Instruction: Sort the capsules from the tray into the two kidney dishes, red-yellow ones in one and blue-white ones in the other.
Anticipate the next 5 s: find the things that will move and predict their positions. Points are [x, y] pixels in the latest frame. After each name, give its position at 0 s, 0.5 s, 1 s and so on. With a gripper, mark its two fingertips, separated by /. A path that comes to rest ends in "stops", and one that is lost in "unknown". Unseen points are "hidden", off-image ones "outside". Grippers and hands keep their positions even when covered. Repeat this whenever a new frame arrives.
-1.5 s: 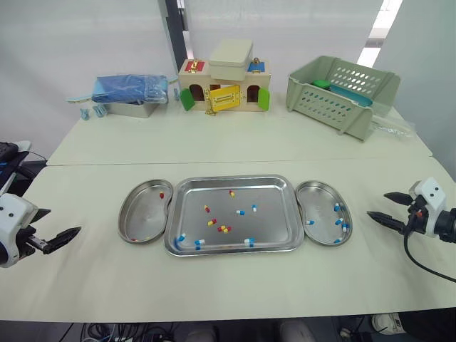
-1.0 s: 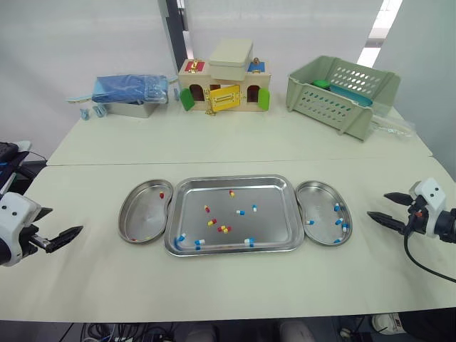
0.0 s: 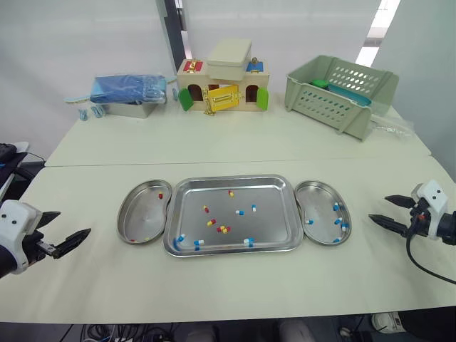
blue-white capsule: [181, 237] [183, 238] [185, 238] [186, 239] [185, 239] [183, 239] [182, 239] [182, 239] [181, 239] [180, 236] [197, 224]
left gripper: [61, 212]/[91, 229] [83, 232]/[116, 250] [106, 252]/[141, 271] [124, 268]/[161, 288] [122, 268]/[160, 286] [120, 267]/[159, 284] [119, 267]/[158, 282] [119, 269]/[158, 284] [118, 267]/[157, 282] [116, 266]/[156, 281] [131, 256]/[167, 279]
right gripper: [384, 198]/[368, 214] [384, 195]/[369, 213] [384, 191]/[370, 211] [369, 191]/[358, 211] [300, 199]/[295, 219] [231, 208]/[233, 228] [176, 217]/[182, 236] [176, 229]/[182, 246] [178, 233]/[183, 245] [180, 233]/[183, 240] [199, 221]/[200, 227]

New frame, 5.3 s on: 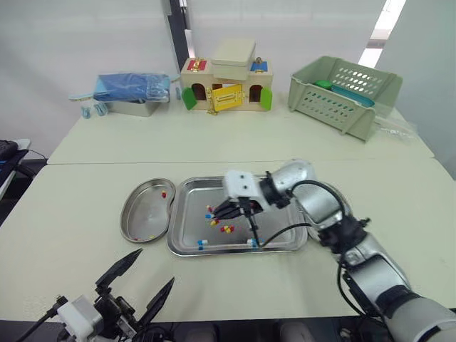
blue-white capsule: [209, 216] [285, 216] [330, 218] [330, 222] [330, 226] [329, 228] [328, 227] [330, 228] hidden hidden hidden
left gripper: [142, 249]/[175, 277] [166, 254]/[190, 292] [164, 257]/[186, 297] [125, 256]/[154, 285] [87, 254]/[122, 274] [58, 249]/[98, 264] [46, 239]/[84, 254] [112, 255]/[143, 282] [146, 263]/[174, 295] [155, 264]/[182, 297] [155, 264]/[183, 296]
right gripper: [212, 212]/[213, 218] [288, 215]/[287, 220] [341, 213]/[339, 220] [361, 206]/[356, 218] [381, 199]/[373, 216] [392, 197]/[382, 217] [390, 202]/[380, 223] [300, 196]/[305, 228] [222, 202]/[227, 238] [192, 223]/[194, 244] [197, 230]/[197, 249]

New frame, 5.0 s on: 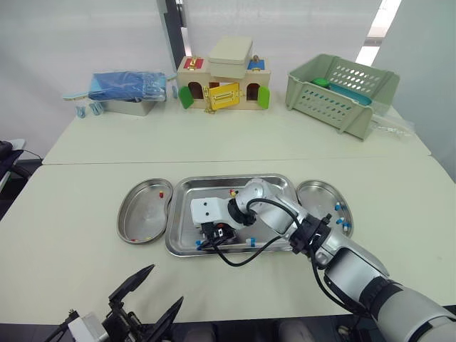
blue-white capsule: [200, 242] [198, 241] [210, 232] [266, 217] [326, 217] [325, 229] [323, 237] stops
left gripper: [155, 264]/[183, 296] [153, 265]/[182, 296] [159, 266]/[186, 299] [176, 264]/[198, 306] [190, 259]/[207, 305] [189, 256]/[206, 301] [134, 233]/[160, 265] [50, 214]/[86, 233] [27, 215]/[64, 232] [98, 203]/[123, 228] [167, 191]/[183, 219]
right gripper: [197, 230]/[197, 249] [198, 235]/[199, 245] [212, 229]/[212, 234] [268, 215]/[268, 220] [328, 216]/[327, 220] [333, 212]/[331, 232] [353, 204]/[348, 231] [375, 205]/[367, 228] [380, 207]/[371, 230] [355, 234]/[352, 267] [333, 250]/[330, 289]

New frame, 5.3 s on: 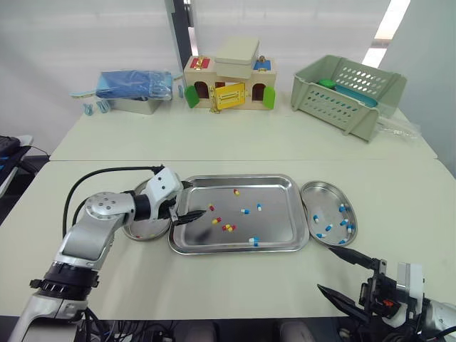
red-yellow capsule: [211, 207] [212, 207] [213, 208] hidden [210, 230] [210, 228] [212, 227] [211, 227] [210, 227] [211, 227] [205, 231]
left gripper: [193, 185]/[207, 211] [199, 187]/[214, 208] [204, 192]/[219, 212] [214, 199]/[219, 208] [215, 202]/[217, 206] [204, 186]/[214, 204] [209, 202]/[211, 234] [211, 212]/[211, 235] [212, 220]/[212, 235] [214, 224]/[214, 230] [208, 227]/[209, 233]
right gripper: [328, 247]/[317, 284] [323, 247]/[311, 284] [323, 247]/[310, 284] [325, 248]/[311, 284] [326, 248]/[311, 282] [323, 247]/[309, 283] [322, 246]/[309, 281] [321, 245]/[308, 281] [321, 245]/[307, 280] [321, 246]/[306, 281] [318, 248]/[306, 286]

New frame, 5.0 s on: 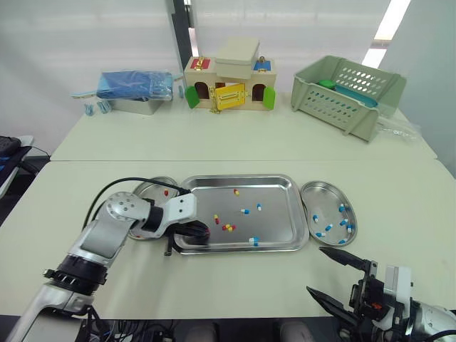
red-yellow capsule: [205, 231] [152, 202] [140, 204] [154, 220] [156, 223] [157, 223] [157, 223] [158, 223] [159, 222] hidden [156, 223]
left gripper: [208, 227]/[209, 233] [155, 200]/[157, 204] [142, 202]/[144, 205] [136, 195]/[155, 214] [115, 200]/[138, 219] [44, 220]/[75, 234] [26, 225]/[60, 238] [70, 208]/[97, 225] [152, 193]/[165, 220] [199, 199]/[204, 229] [209, 199]/[216, 225]
right gripper: [318, 248]/[306, 286] [302, 249]/[298, 294] [300, 247]/[295, 291] [299, 247]/[294, 290] [319, 237]/[313, 278] [372, 217]/[360, 246] [380, 217]/[368, 244] [363, 230]/[352, 261] [326, 241]/[316, 278] [308, 244]/[294, 282] [309, 245]/[293, 282]

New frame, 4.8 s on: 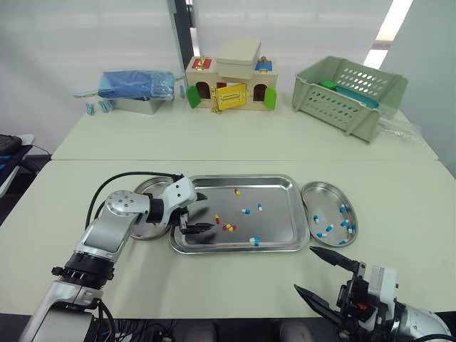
red-yellow capsule: [217, 219] [217, 219] [217, 219] [217, 218] [217, 217] [217, 216] [211, 215] [180, 210] [145, 212] [155, 220] [161, 225]
left gripper: [207, 198]/[214, 225] [212, 199]/[219, 226] [214, 204]/[221, 227] [216, 209]/[220, 224] [217, 212]/[220, 222] [217, 212]/[220, 221] [212, 211]/[215, 219] [182, 207]/[185, 213] [141, 204]/[149, 212] [138, 199]/[154, 214] [114, 199]/[138, 217]
right gripper: [309, 247]/[294, 284] [309, 242]/[293, 278] [309, 238]/[291, 272] [306, 235]/[289, 270] [306, 234]/[288, 268] [306, 234]/[288, 267] [304, 235]/[286, 271] [296, 247]/[286, 290] [289, 246]/[285, 291] [290, 244]/[285, 289] [301, 236]/[295, 278]

